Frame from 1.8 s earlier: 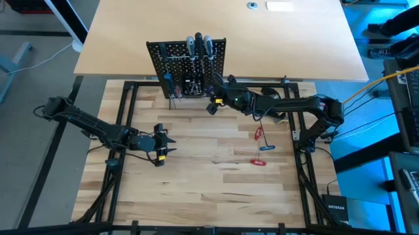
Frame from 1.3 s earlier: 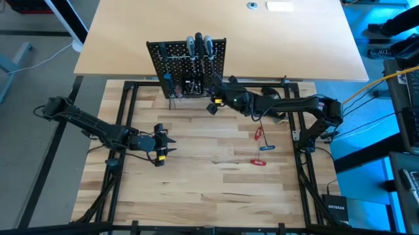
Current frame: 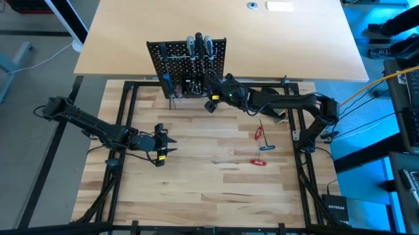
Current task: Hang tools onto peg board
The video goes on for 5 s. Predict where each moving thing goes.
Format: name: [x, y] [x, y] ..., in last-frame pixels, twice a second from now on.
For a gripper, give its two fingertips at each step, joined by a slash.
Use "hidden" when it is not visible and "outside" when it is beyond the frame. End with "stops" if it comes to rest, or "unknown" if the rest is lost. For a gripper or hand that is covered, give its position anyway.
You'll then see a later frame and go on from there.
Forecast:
robot's left gripper: [177, 142]/[177, 148] [177, 142]/[177, 148] [177, 142]/[177, 148] [177, 142]/[177, 148] [177, 142]/[177, 148] [177, 141]/[178, 147] [178, 141]/[178, 147] [179, 142]/[180, 148] [183, 151]/[183, 157] stops
robot's right gripper: [205, 89]/[209, 84] [203, 89]/[207, 84] [201, 90]/[207, 84] [208, 94]/[214, 85] [216, 105]/[221, 95] [210, 93]/[216, 86] [219, 117]/[223, 108] [234, 153]/[237, 144] [254, 167]/[258, 158] [262, 170]/[265, 162] [261, 169]/[264, 161]

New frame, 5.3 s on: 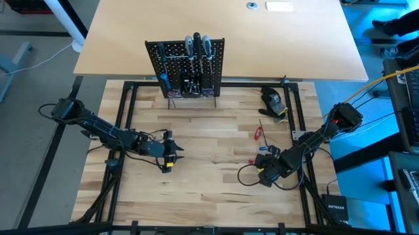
red T-handle hex key: [256, 160] [255, 159] [254, 159] [245, 160] [231, 168] [217, 177] [214, 177] [211, 178] [208, 177] [206, 173] [204, 163]
robot's left gripper: [184, 151]/[184, 156] [184, 151]/[184, 157] [184, 151]/[184, 157] [187, 151]/[186, 157] [200, 155]/[199, 161] [205, 163]/[203, 169] [212, 172]/[210, 177] [213, 176]/[211, 181] [213, 178]/[212, 181] [210, 175]/[209, 178] [206, 161]/[206, 163]
robot's right gripper: [261, 167]/[263, 162] [258, 164]/[261, 155] [257, 164]/[259, 157] [255, 162]/[256, 159] [226, 167]/[226, 163] [218, 181]/[217, 177] [213, 180]/[213, 176] [213, 181]/[212, 176] [212, 180]/[211, 175] [218, 180]/[217, 171] [224, 167]/[225, 156]

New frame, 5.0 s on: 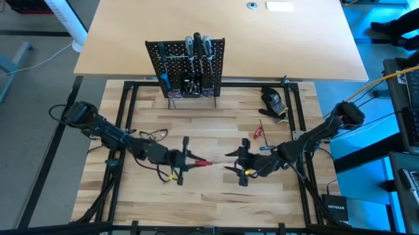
red T-handle hex key: [204, 163] [202, 155] [201, 155] [201, 155] [200, 155] [200, 149] [192, 104] [183, 71] [176, 61] [175, 60] [183, 76]
gray-handled screwdriver: [190, 50] [190, 50] [190, 50] [190, 50] [190, 50] [190, 50] [190, 50] [190, 50] [186, 51] [180, 53] [180, 54]
robot's left gripper: [206, 161]/[206, 163] [204, 154]/[204, 157] [204, 154]/[203, 156] [204, 154]/[203, 157] [203, 153]/[203, 160] [177, 145]/[176, 154] [173, 147]/[173, 155] [174, 143]/[174, 151] [174, 138]/[174, 146] stops
robot's right gripper: [224, 167]/[225, 156] [209, 163]/[211, 152] [206, 162]/[207, 155] [204, 158]/[204, 155] [204, 157]/[204, 154] [204, 151]/[205, 148] [189, 115]/[190, 112] [186, 71]/[186, 68] [179, 63]/[180, 61] [178, 63]/[179, 60] [185, 68]/[186, 65]

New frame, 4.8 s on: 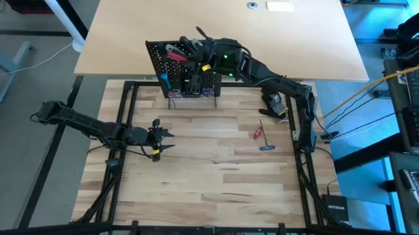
red T-handle hex key: [177, 57] [191, 103] [201, 140] hidden hidden hidden [208, 147] stops
robot's right gripper: [181, 61]/[182, 58] [192, 101]/[192, 98] [206, 141]/[206, 139] [204, 149]/[204, 143] [208, 144]/[207, 134] [192, 92]/[197, 81] [193, 47]/[202, 37] [195, 34]/[205, 26] [196, 47]/[205, 39] [207, 46]/[217, 38] [206, 49]/[215, 41]

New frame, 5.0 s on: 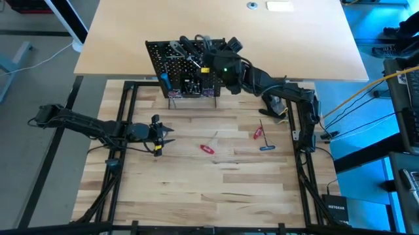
black-handled screwdriver: [192, 49] [192, 49] [193, 49] [198, 49] [199, 49] [198, 50] [198, 49] [200, 48] [205, 49] stops
gray-handled screwdriver: [208, 50] [208, 50] [210, 49] [212, 49] [213, 49] [213, 49] [213, 49] [215, 49] [219, 52] stops
robot's right gripper: [206, 49]/[215, 41] [191, 60]/[199, 50] [187, 50]/[195, 42] [194, 46]/[203, 39] [193, 48]/[203, 41] [180, 64]/[189, 55] [178, 58]/[186, 49] [180, 51]/[188, 43] [184, 49]/[193, 42] [180, 55]/[189, 47] [181, 82]/[188, 72]

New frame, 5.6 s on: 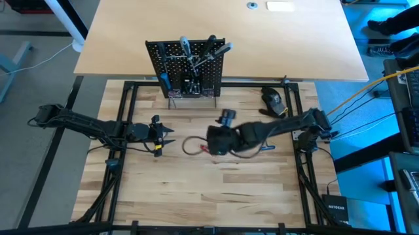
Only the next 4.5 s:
red T-handle hex key: [208, 147] [208, 147] [208, 147] [208, 147] [207, 149] [206, 150] [202, 152] [199, 153] stops
robot's left gripper: [174, 132]/[175, 140] [183, 135]/[183, 143] [198, 145]/[198, 153] [204, 144]/[203, 152] [206, 148]/[205, 155] [205, 150]/[205, 154] [200, 152]/[199, 156] [194, 152]/[194, 156] [194, 155]/[193, 159] [194, 156]/[193, 160]
robot's right gripper: [212, 131]/[215, 121] [223, 145]/[227, 135] [218, 151]/[221, 142] [219, 153]/[222, 144] [219, 153]/[222, 144] [219, 153]/[222, 144] [213, 162]/[214, 152] [204, 165]/[203, 155] [201, 163]/[199, 155] [200, 162]/[199, 156]

